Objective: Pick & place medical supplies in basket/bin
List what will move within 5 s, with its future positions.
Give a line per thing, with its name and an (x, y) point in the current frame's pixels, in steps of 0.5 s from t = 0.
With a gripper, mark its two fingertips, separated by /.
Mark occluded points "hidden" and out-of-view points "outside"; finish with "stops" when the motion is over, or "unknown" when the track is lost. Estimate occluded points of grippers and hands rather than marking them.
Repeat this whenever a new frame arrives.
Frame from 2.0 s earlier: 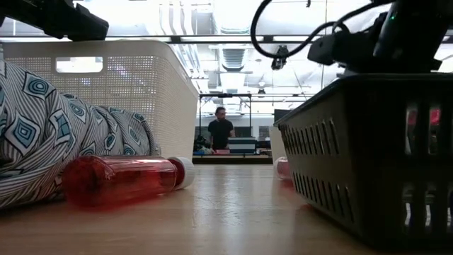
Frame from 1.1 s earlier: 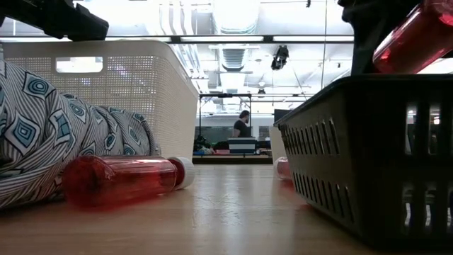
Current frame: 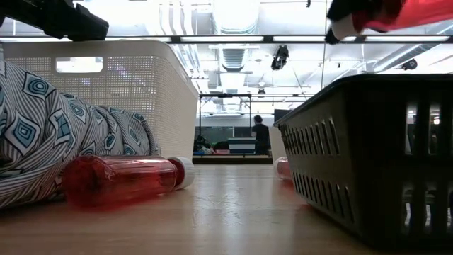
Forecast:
red bottle with white cap: (407, 11) (417, 23) (427, 35) (437, 47) (431, 106) (425, 166) (421, 203) stops
robot's right gripper: (335, 22)/(333, 40) outside/(350, 19) (393, 38)/(357, 55) (372, 56)/(337, 69) (354, 140)/(324, 137) (350, 161)/(319, 153) (352, 160)/(317, 152) (349, 117)/(315, 120) (287, 35)/(295, 52) (255, 84)/(275, 91) (271, 117)/(291, 121)

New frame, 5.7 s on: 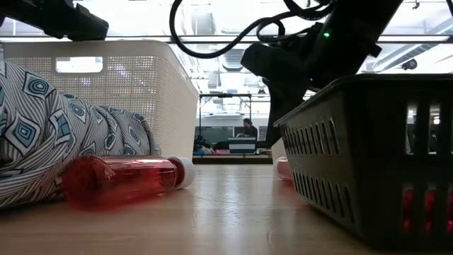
red bottle with white cap: (300, 169) (300, 169) (300, 169) (300, 169) (302, 170) (303, 170) (303, 169) (296, 152) (298, 96) (339, 30) (408, 11)
robot's right gripper: (269, 144)/(294, 148) (269, 150)/(294, 154) (268, 161)/(293, 167) (271, 165)/(295, 170) (272, 166)/(296, 171) (278, 169)/(294, 172) (279, 169)/(293, 171) (269, 155)/(282, 158) (248, 101)/(258, 104) (272, 47)/(274, 59) (349, 10)/(327, 32)

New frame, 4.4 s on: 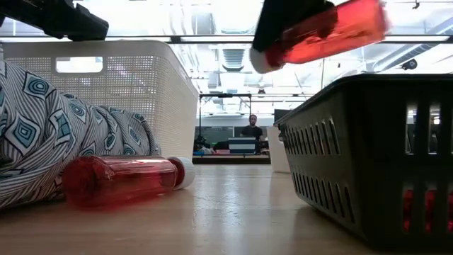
red bottle with white cap: (324, 34) (398, 14) (435, 4) (438, 55) (440, 111) (442, 155) (445, 175) stops
robot's right gripper: (260, 52)/(265, 62) (336, 19)/(320, 39) outside/(347, 21) (378, 39)/(342, 61) (388, 116)/(349, 124) (381, 117)/(341, 130) (370, 116)/(329, 130) (370, 117)/(329, 131) (352, 99)/(318, 117) (293, 2)/(268, 20) (250, 6)/(225, 24)

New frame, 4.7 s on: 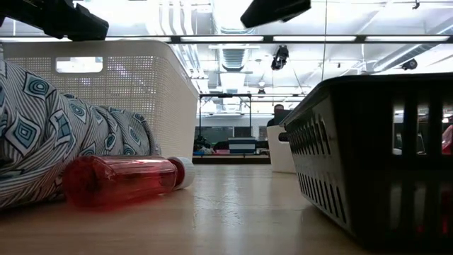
red bottle with white cap: (421, 207) (421, 207) (421, 207) (421, 207) (421, 207) (421, 207) (421, 207) (414, 174) hidden hidden hidden
red bottle with white cap: (446, 177) (446, 177) (446, 177) (446, 177) (446, 177) (446, 177) (446, 177) (444, 145) hidden hidden hidden
black slotted plastic basket: (378, 161) (378, 161) (378, 161) (378, 161) (378, 161) (378, 161) (378, 161) (383, 137) (390, 155) stops
robot's right gripper: (271, 4)/(249, 22) (234, 13)/(210, 27) (250, 35)/(216, 44) (220, 65)/(203, 69) (209, 55)/(195, 61) (190, 90)/(173, 87) (184, 122)/(163, 115) (185, 166)/(164, 153) (181, 158)/(163, 147) (187, 162)/(164, 150) (183, 185)/(160, 171)

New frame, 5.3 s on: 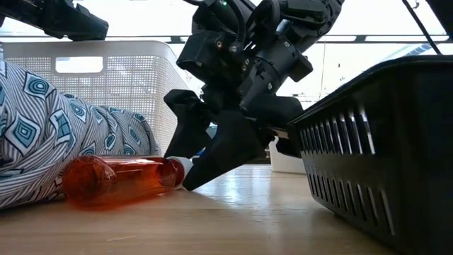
red bottle with white cap: (126, 180) (125, 166) (124, 152) (135, 130) (165, 96) (194, 62) (245, 39) (332, 20) (390, 48) (398, 89) (396, 113)
robot's right gripper: (184, 186)/(163, 173) (182, 185)/(170, 178) (183, 186)/(169, 178) (190, 134)/(178, 130) (219, 86)/(211, 90) (237, 72)/(234, 78) (287, 51)/(285, 59) (412, 11)/(390, 33) outside outside outside

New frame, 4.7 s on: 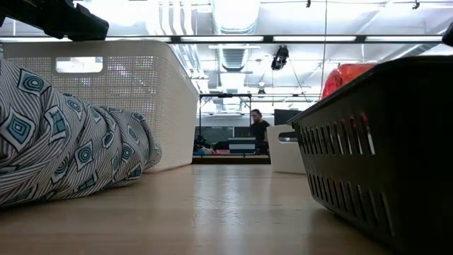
red bottle with white cap: (396, 101) (396, 122) (402, 123) stops
robot's right gripper: outside outside outside outside outside outside outside outside outside/(445, 62) outside/(364, 12) outside

